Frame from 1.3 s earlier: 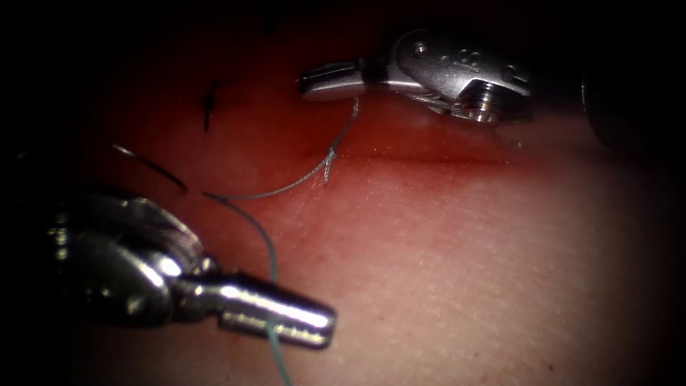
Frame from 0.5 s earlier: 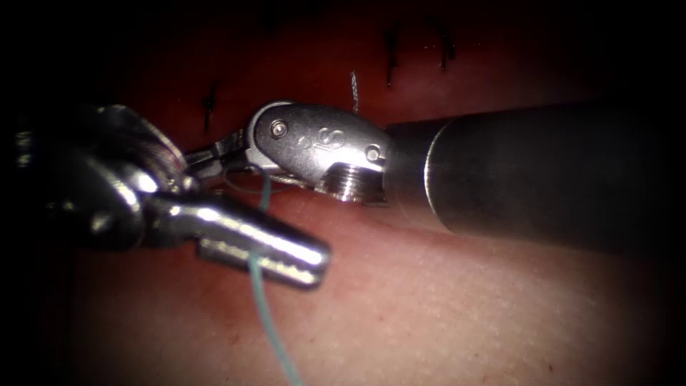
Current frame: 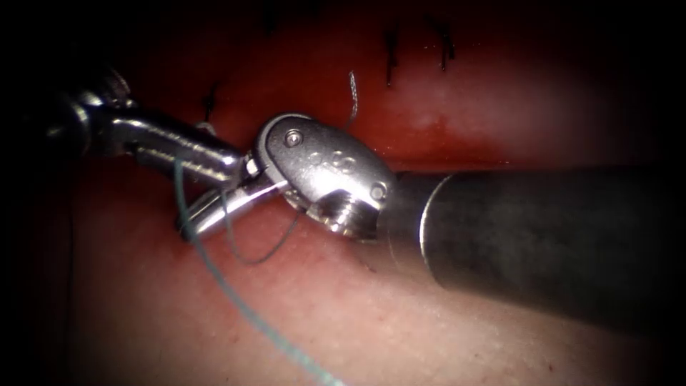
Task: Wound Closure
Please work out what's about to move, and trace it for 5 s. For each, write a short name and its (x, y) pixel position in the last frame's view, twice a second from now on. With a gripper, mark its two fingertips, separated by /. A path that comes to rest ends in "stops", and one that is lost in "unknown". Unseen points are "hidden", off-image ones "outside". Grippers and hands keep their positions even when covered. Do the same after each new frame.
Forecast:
teal suture thread: (241, 263) (295, 246) (348, 229) (402, 212) (402, 198) (429, 218) (448, 207) (456, 195) (465, 189) (497, 177) (464, 180)
left gripper: (245, 161)/(236, 186) (254, 157)/(246, 179) (262, 154)/(257, 173) (270, 150)/(267, 167) (303, 150)/(300, 168) (342, 182)/(340, 199) (371, 172)/(369, 187) (382, 160)/(379, 176) (362, 150)/(361, 166) (296, 96)/(296, 111) (278, 38)/(278, 50)
right gripper: (178, 223)/(185, 237) (191, 187)/(197, 202) (204, 152)/(209, 166) (217, 116)/(221, 131) (262, 58)/(263, 76) (317, 62)/(289, 102) (353, 75)/(326, 107) (361, 81)/(335, 108) (343, 80)/(321, 100) (326, 84)/(323, 92) (316, 118)/(313, 128)

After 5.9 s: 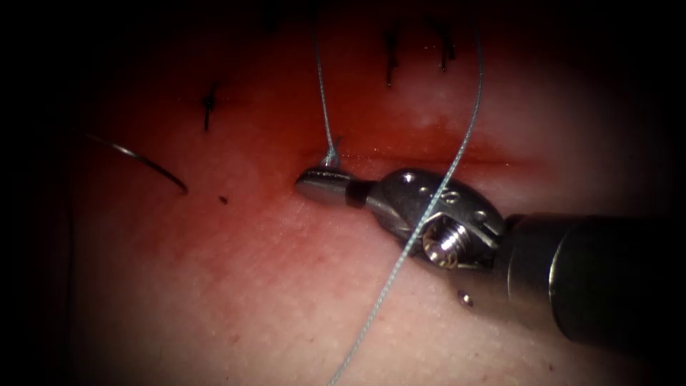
teal suture thread: (402, 188) (367, 188) (363, 188) (365, 188) (367, 188) (399, 188) (428, 188) (454, 203) (479, 222) (504, 241) (504, 241)
right gripper: (300, 175)/(297, 186) (295, 160)/(292, 169) (293, 183)/(290, 193) (296, 190)/(293, 200) (294, 185)/(288, 201) (332, 148)/(314, 189) (343, 106)/(323, 149) (329, 96)/(308, 138) (310, 94)/(288, 136) (292, 92)/(268, 134) (276, 87)/(253, 130)

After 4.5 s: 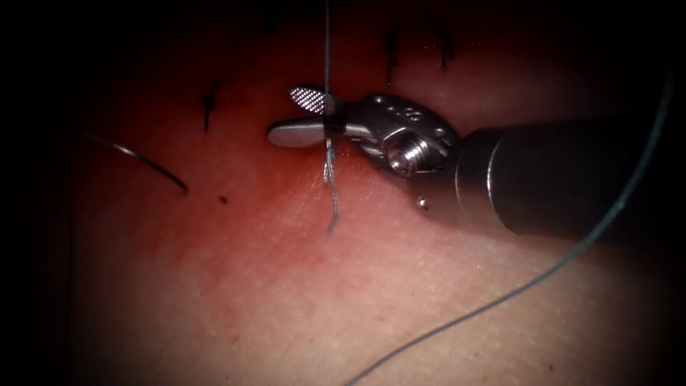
teal suture thread: (504, 241) (504, 241) (538, 254) (554, 239) (563, 217) (579, 204) (572, 202) (563, 198) stops
left gripper: outside outside outside outside outside (487, 6)/(490, 19) (468, 19)/(471, 67) (380, 79)/(380, 158) (338, 161)/(337, 218) (340, 189)/(333, 253) (345, 204)/(339, 249)
right gripper: (292, 92)/(268, 134) (276, 87)/(253, 130) (273, 108)/(266, 125) outside outside outside (580, 56)/(579, 120) (520, 96)/(523, 183) (504, 105)/(508, 187) (491, 115)/(494, 196) (486, 120)/(489, 200)

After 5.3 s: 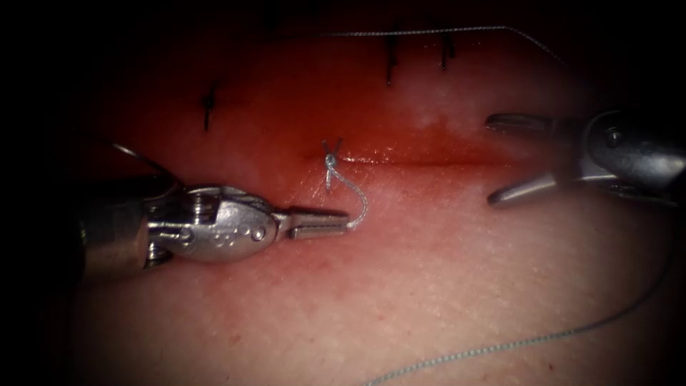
short teal thread piece: (362, 211) (342, 206) (315, 191) (312, 191) (324, 201) (337, 211) (340, 216) (342, 224) (346, 219) (321, 218) (309, 206)
left gripper: (348, 218)/(348, 229) (331, 206)/(330, 219) (306, 186)/(306, 200) (292, 176)/(292, 204) (287, 173)/(286, 225) (281, 169)/(280, 246) (337, 191)/(326, 231) (368, 196)/(315, 262) (364, 232)/(350, 253) (331, 239)/(325, 251) (319, 221)/(314, 234)
right gripper: (486, 121)/(489, 200) (476, 129)/(479, 209) (354, 153)/(360, 229) (310, 162)/(318, 236) (319, 160)/(326, 234) (327, 159)/(334, 233) (414, 167)/(419, 242) (417, 164)/(421, 237) (417, 163)/(420, 237) (395, 165)/(398, 240) (340, 160)/(344, 231)

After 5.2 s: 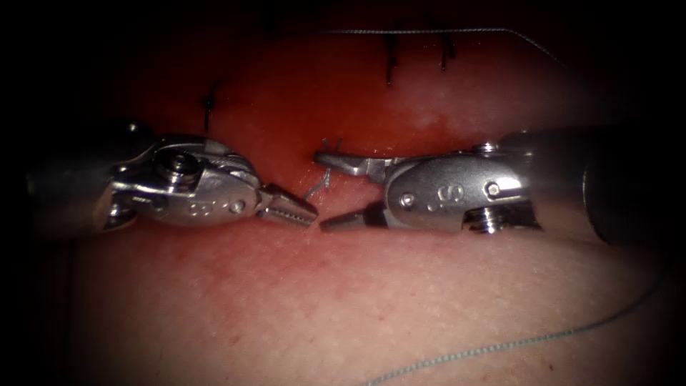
short teal thread piece: (307, 199) (304, 199) (308, 200) (306, 208) (269, 231) (217, 253) (196, 265) stops
left gripper: (317, 212)/(312, 225) (316, 213)/(311, 226) (327, 212)/(322, 224) (327, 216)/(322, 229) (291, 237)/(286, 252) (232, 257)/(228, 283) (177, 267)/(174, 321) (146, 220)/(159, 294) (151, 143)/(195, 215) (167, 146)/(214, 207) (186, 158)/(212, 195)
right gripper: (315, 158)/(320, 226) (273, 144)/(281, 209) (256, 144)/(265, 204) (253, 162)/(259, 197) (278, 164)/(281, 208) (333, 149)/(333, 217) (367, 145)/(365, 220) (373, 149)/(368, 224) (373, 152)/(368, 226) (372, 155)/(367, 226) (372, 158)/(368, 222)

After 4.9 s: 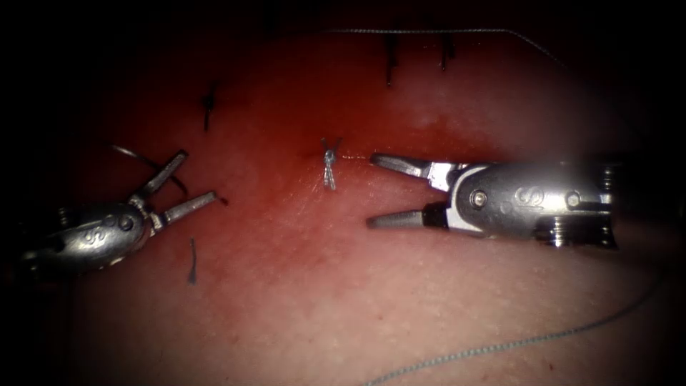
teal suture thread: (563, 198) (563, 198) (514, 198) (473, 195) (439, 193) stops
curved metal needle: (144, 160) (146, 145) (233, 102) (304, 120) (363, 134) (371, 136) (378, 140) (389, 143) (399, 128) (398, 110) (394, 107)
left gripper: (185, 154)/(215, 196) (191, 172)/(198, 189) (282, 132)/(289, 152) (353, 168)/(358, 189) (411, 198)/(414, 219) (419, 205)/(421, 226) (426, 213)/(429, 233) (421, 199)/(430, 256) (396, 178)/(410, 256) (382, 192)/(387, 216) (380, 201)/(383, 218)
right gripper: (371, 159)/(367, 223) (378, 155)/(373, 217) (451, 104)/(450, 179) (425, 91)/(432, 150) (398, 81)/(411, 127) (366, 81)/(378, 123) (344, 86)/(354, 125) (347, 100)/(352, 128) (359, 87)/(358, 101) (361, 48)/(359, 64) (359, 41)/(356, 58)

